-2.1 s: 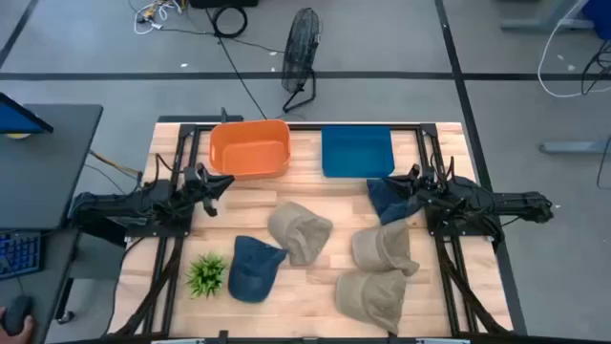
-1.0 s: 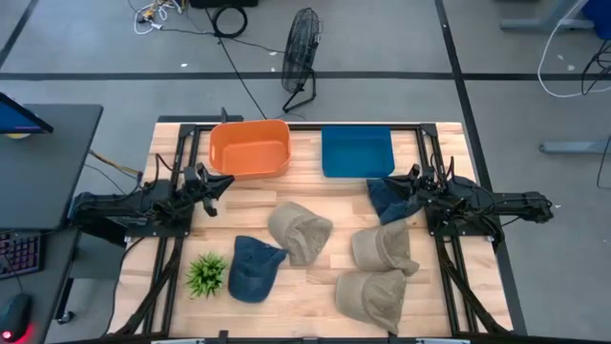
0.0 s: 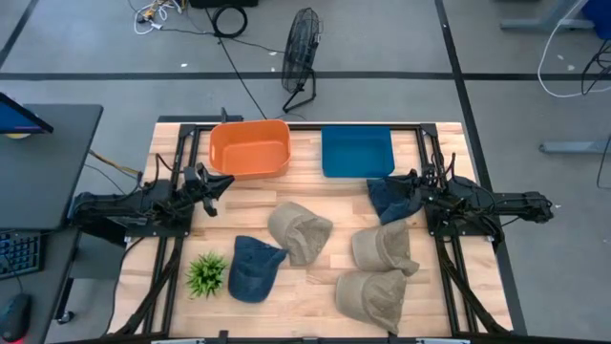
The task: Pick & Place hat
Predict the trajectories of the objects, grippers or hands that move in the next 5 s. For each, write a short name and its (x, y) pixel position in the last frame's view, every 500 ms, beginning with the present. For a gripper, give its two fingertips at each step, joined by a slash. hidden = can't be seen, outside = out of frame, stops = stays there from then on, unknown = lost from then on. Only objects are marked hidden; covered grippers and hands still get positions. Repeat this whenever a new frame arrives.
dark blue cap: (395, 198) (395, 198) (395, 198) (395, 198) (395, 198) (395, 198) (395, 198) (396, 199) (398, 203) (389, 189) (376, 171)
beige cap: (384, 248) (384, 248) (384, 248) (384, 248) (384, 248) (384, 248) (384, 248) (384, 248) (390, 258) stops
robot's left gripper: (234, 177)/(235, 179) (227, 171)/(226, 172) (223, 153)/(222, 155) (248, 150)/(249, 153) (249, 143)/(255, 154) stops
robot's right gripper: (384, 179)/(384, 178) (392, 167)/(391, 166) (417, 152)/(416, 147) (393, 168)/(399, 161) (387, 183)/(394, 177) (392, 182)/(400, 177) (392, 188)/(399, 182) (394, 188)/(398, 184) (405, 194)/(405, 193) (372, 145)/(372, 144) (372, 135)/(372, 135)

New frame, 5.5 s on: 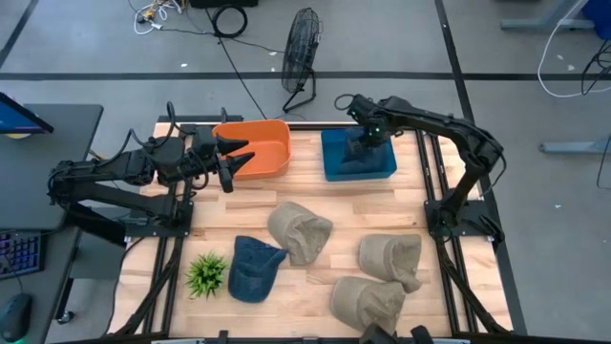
dark blue cap: (255, 269) (255, 269) (255, 269) (255, 269) (255, 269) (255, 269) (255, 268) (257, 265) (287, 222) (305, 172) (310, 143)
robot's left gripper: (249, 142)/(254, 153) (249, 143)/(254, 153) (251, 147)/(256, 157) (278, 189)/(279, 200) (260, 238)/(261, 249) (256, 265)/(258, 276) (258, 263)/(261, 274) (260, 268)/(260, 269) (291, 226)/(292, 226) (312, 159)/(312, 159) (311, 140)/(311, 140)
robot's right gripper: (369, 146)/(370, 145) (364, 147)/(370, 144) (373, 147)/(379, 139) (381, 158)/(385, 150) (379, 159)/(384, 151) (380, 160)/(383, 151) (380, 160)/(383, 151) (380, 160)/(383, 151) (378, 161)/(381, 152) (350, 161)/(354, 153) (335, 149)/(340, 142)

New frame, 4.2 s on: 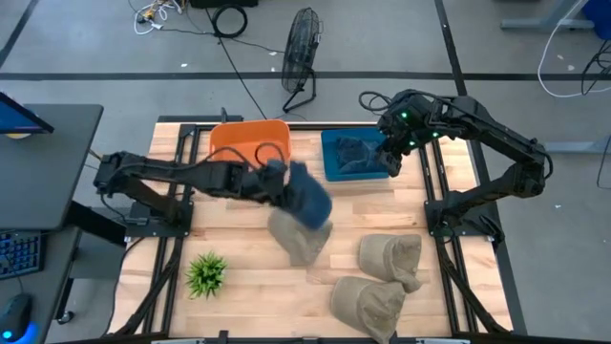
dark blue cap: (302, 195) (307, 156) (311, 138) (314, 133) (317, 124) (319, 118) (342, 121) (352, 132) (356, 142) stops
robot's left gripper: (302, 194)/(302, 194) (308, 153)/(308, 153) (310, 138)/(311, 138) (310, 134)/(310, 134) (313, 124)/(313, 124) (312, 125)/(313, 125) (309, 125)/(314, 128) stops
robot's right gripper: (371, 161)/(375, 152) (339, 152)/(343, 145) (334, 145)/(339, 139) (337, 136)/(344, 130) (326, 140)/(330, 134) (331, 141)/(331, 140) (349, 141)/(349, 140) (371, 140)/(371, 140) (363, 150)/(364, 150) (361, 155)/(362, 155) (367, 154)/(371, 152)

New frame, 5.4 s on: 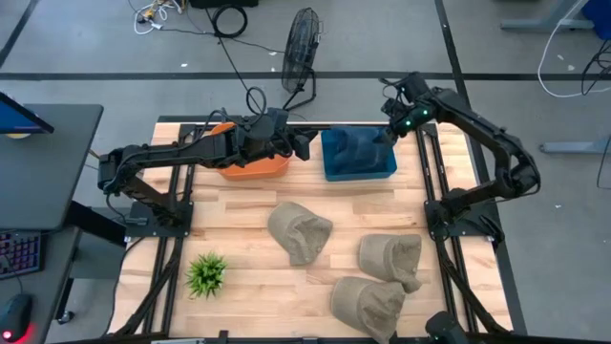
beige cap: (300, 232) (300, 232) (300, 232) (300, 232) (299, 232) (297, 232) (297, 233) (276, 203) (254, 172) (244, 153) (249, 149)
robot's left gripper: (311, 128)/(317, 131) (311, 128)/(317, 131) (313, 142)/(319, 146) (296, 190)/(301, 196) (298, 216)/(303, 223) (295, 217)/(300, 224) (297, 221)/(297, 221) (296, 209)/(296, 210) (264, 158)/(265, 158) (237, 130)/(237, 130) (247, 131)/(247, 131)
robot's right gripper: (373, 142)/(378, 137) (362, 133)/(368, 129) (359, 138)/(364, 135) (367, 155)/(371, 149) (364, 166)/(367, 158) stops

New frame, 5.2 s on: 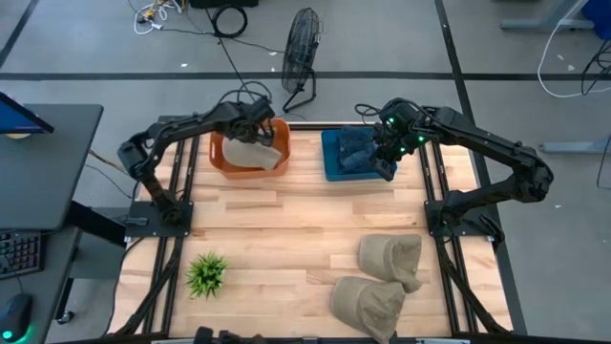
beige cap: (391, 260) (391, 260) (391, 260) (391, 260) (391, 260) (391, 260) (391, 260) (391, 260) (390, 260) (387, 259) (365, 231)
robot's left gripper: (250, 136)/(250, 136) (257, 133)/(258, 133) (258, 141)/(265, 142) (272, 151)/(273, 151) (273, 159)/(273, 159) (270, 155)/(270, 155) (269, 145)/(270, 146) (262, 144)/(269, 148) (261, 143)/(270, 149) (263, 147)/(271, 153) (282, 179)/(288, 183)
robot's right gripper: (367, 168)/(369, 161) (368, 169)/(370, 161) (369, 172)/(371, 164) (373, 189)/(375, 181) (372, 192)/(373, 184) (373, 197)/(374, 189) (389, 222)/(395, 217) (385, 252)/(393, 249) (389, 262)/(397, 260) (386, 257)/(388, 257) (365, 229)/(365, 229)

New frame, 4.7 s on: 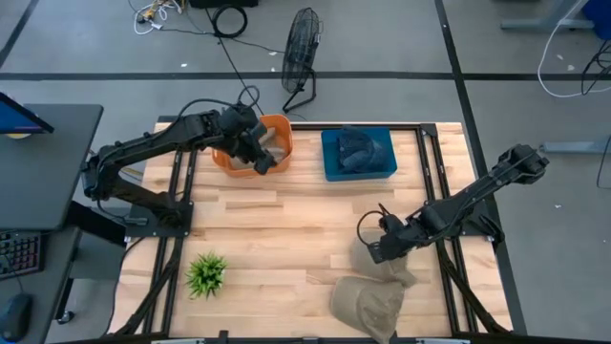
beige cap: (383, 257) (355, 212) (335, 177) (333, 180) (330, 173) (326, 161) (281, 140) (256, 138) (258, 145) (257, 149) (256, 150)
robot's left gripper: (270, 159)/(277, 165) (294, 184)/(298, 189) (305, 177)/(310, 180) (305, 170)/(311, 175) (307, 166)/(313, 170) (310, 163)/(310, 163) (275, 134)/(276, 134) (239, 135)/(239, 135) (259, 146)/(260, 146) (250, 159)/(253, 160) (237, 158)/(246, 162)
robot's right gripper: (381, 256)/(382, 256) (355, 204)/(355, 204) (337, 181)/(337, 181) (338, 180)/(338, 180) (335, 176)/(335, 176) (335, 164)/(336, 162) (341, 165)/(345, 159) stops

